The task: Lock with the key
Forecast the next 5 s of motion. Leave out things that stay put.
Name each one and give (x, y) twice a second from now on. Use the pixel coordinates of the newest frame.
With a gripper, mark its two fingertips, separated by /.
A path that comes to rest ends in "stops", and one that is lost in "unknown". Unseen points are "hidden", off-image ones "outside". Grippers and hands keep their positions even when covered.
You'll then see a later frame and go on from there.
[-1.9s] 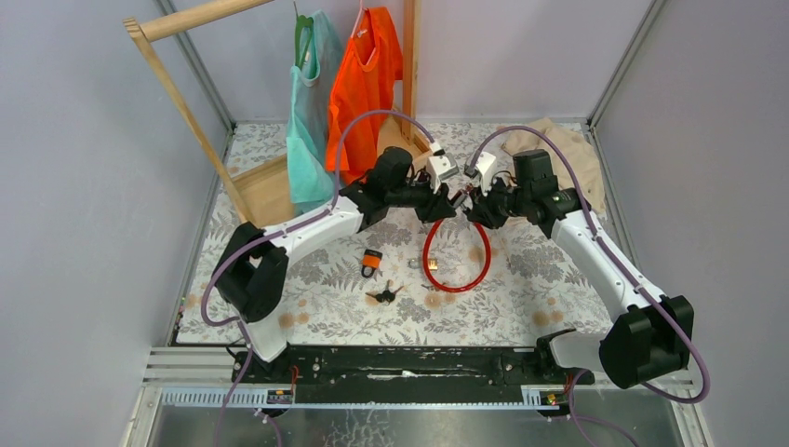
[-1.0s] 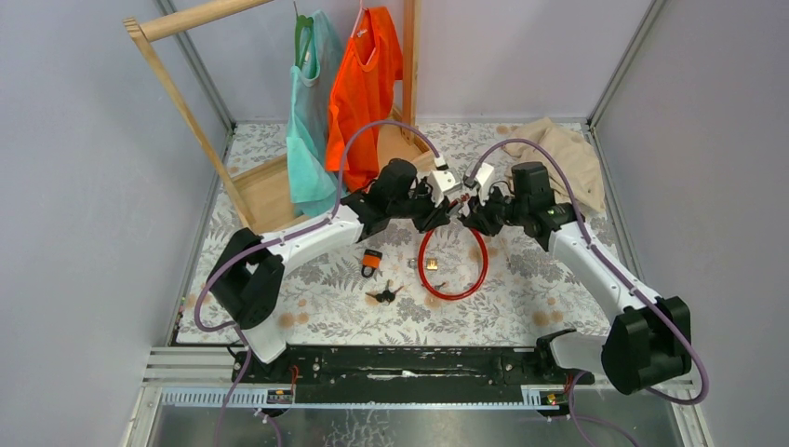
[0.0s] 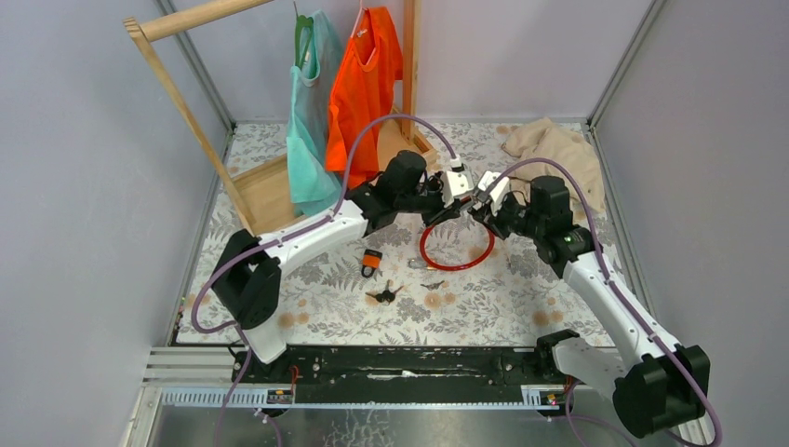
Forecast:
robot's left gripper: (458, 208)/(461, 216) (459, 215)/(461, 223) (462, 223)/(464, 231) stops
robot's right gripper: (474, 215)/(476, 211) (474, 222)/(477, 218) (469, 230)/(476, 218) (469, 239)/(477, 223) (469, 236)/(471, 232) (466, 235)/(468, 231) (468, 232)/(470, 227) (468, 240)/(478, 222) (474, 229)/(493, 203) (466, 201)/(489, 187) (471, 205)/(485, 199)

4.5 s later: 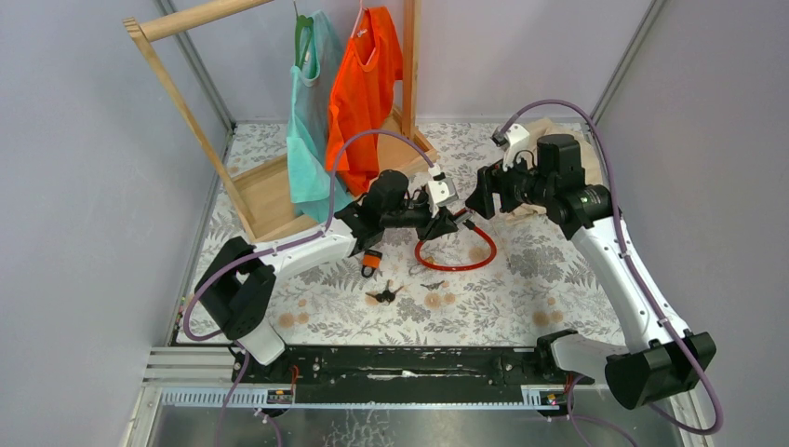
robot's right gripper: (467, 202)/(489, 188) (472, 204)/(485, 199) (471, 204)/(479, 200) (473, 205)/(476, 203) (473, 210)/(474, 210) (474, 210)/(474, 209) (477, 212)/(477, 211) (480, 221)/(480, 204) (481, 224)/(480, 209) (478, 223)/(477, 218) (478, 220)/(478, 220)

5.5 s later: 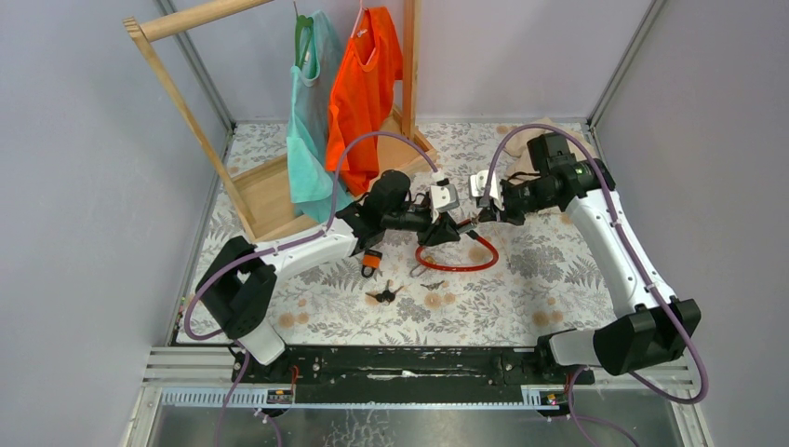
red cable lock: (456, 246) (457, 245) (456, 242) (449, 222) (439, 202) (434, 198) (435, 209) (442, 221) (449, 226) (465, 221) (482, 218)
silver cable lock keys: (477, 220) (483, 212) (506, 195) (516, 212) (514, 257) (496, 285) stops
robot's left gripper: (459, 230)/(460, 237) (460, 225)/(461, 232) (457, 225)/(459, 233) (463, 188)/(466, 194) (437, 173)/(441, 178) (431, 169)/(436, 173) (431, 181)/(435, 185) (439, 191)/(442, 194) (445, 189)/(447, 192) (436, 180)/(448, 195) (422, 174)/(440, 196)
robot's right gripper: (480, 217)/(480, 217) (486, 211)/(486, 211) (512, 189)/(512, 189) (522, 205)/(522, 205) (517, 269)/(517, 269) (496, 287)/(496, 287) (491, 275)/(500, 256) (474, 218)/(488, 195) (468, 219)/(469, 217) (483, 216)/(485, 213) (490, 210)/(493, 209)

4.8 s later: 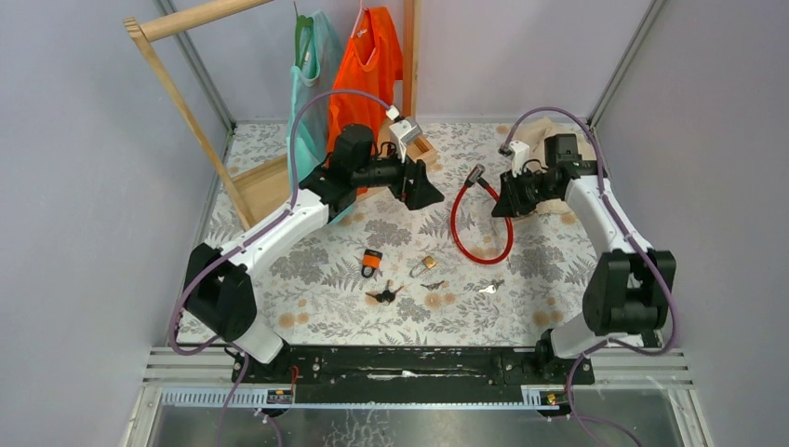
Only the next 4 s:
robot's left gripper: (426, 175)/(444, 195) (416, 174)/(434, 198) (402, 175)/(421, 200) (389, 171)/(411, 195) (360, 168)/(388, 188) (335, 166)/(367, 179) (320, 168)/(355, 179) (319, 176)/(354, 187) (319, 176)/(354, 188)
robot's right gripper: (493, 214)/(496, 212) (498, 210)/(500, 209) (505, 218)/(512, 217) (506, 224)/(520, 221) (526, 187)/(556, 176) (528, 165)/(562, 159) (518, 187)/(551, 181) (525, 189)/(560, 181) (524, 192)/(560, 183)

